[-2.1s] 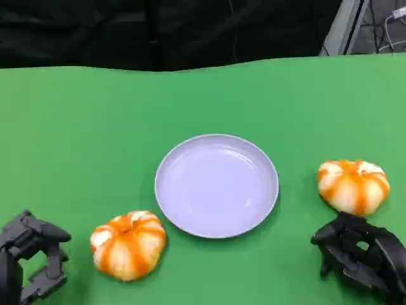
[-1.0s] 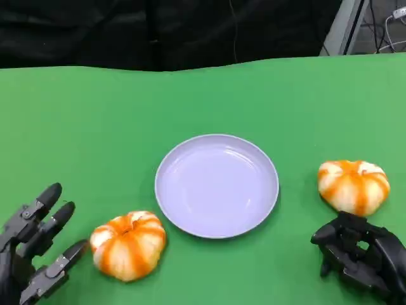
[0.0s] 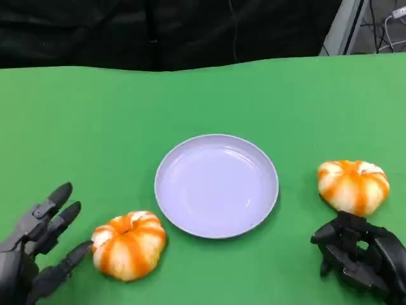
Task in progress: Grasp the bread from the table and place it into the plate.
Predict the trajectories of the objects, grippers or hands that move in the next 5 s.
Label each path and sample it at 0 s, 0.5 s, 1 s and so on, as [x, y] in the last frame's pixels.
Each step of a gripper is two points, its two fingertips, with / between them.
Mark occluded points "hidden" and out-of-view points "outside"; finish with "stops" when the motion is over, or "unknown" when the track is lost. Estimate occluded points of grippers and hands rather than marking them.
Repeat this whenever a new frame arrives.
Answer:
orange striped bread bun: [128, 245] [128, 245] [128, 245] [128, 245] [127, 244] [126, 241] [121, 241] [116, 241] [112, 209] [134, 186] [156, 169]
left gripper: [91, 243]/[70, 184] [116, 254]/[105, 187] [145, 266]/[144, 202] [149, 269]/[155, 208] [148, 268]/[158, 213] [147, 264]/[157, 222] [147, 264]/[148, 229] [143, 265]/[140, 239] [140, 239]/[138, 215] [160, 217]/[158, 193] [180, 200]/[179, 176]
right gripper: [322, 247]/[312, 241] [321, 247]/[311, 240] [319, 247]/[308, 241] [318, 247]/[307, 241] [318, 248]/[307, 242] [318, 248]/[307, 243] [318, 248]/[307, 243] [318, 248]/[306, 243] stops

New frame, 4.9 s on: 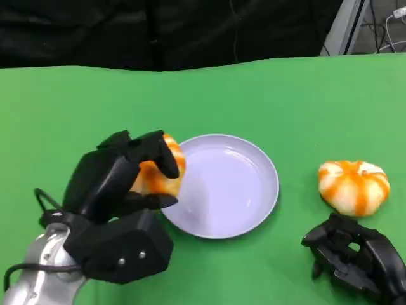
orange striped bread bun: [151, 168] [174, 174] [197, 180] [210, 192] [208, 195] stops
left gripper: [176, 200]/[174, 176] [198, 201]/[197, 177] [220, 202]/[220, 178] [231, 199]/[242, 152] [238, 186]/[241, 125] [209, 163]/[212, 98] [157, 152]/[163, 89] [109, 165]/[121, 102] [65, 201]/[77, 139] [41, 222]/[53, 164] [52, 222]/[40, 174]
right gripper: [316, 248]/[303, 242] [314, 248]/[301, 242] [312, 248]/[299, 243] [309, 248]/[295, 243] [308, 248]/[295, 243] [308, 249]/[294, 243] [308, 249]/[294, 244] stops

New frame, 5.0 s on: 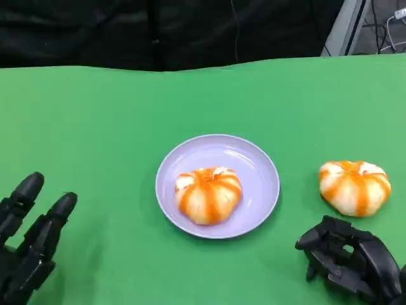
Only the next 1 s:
left gripper: [52, 222]/[40, 174] [54, 231]/[56, 185] [58, 245]/[71, 236]

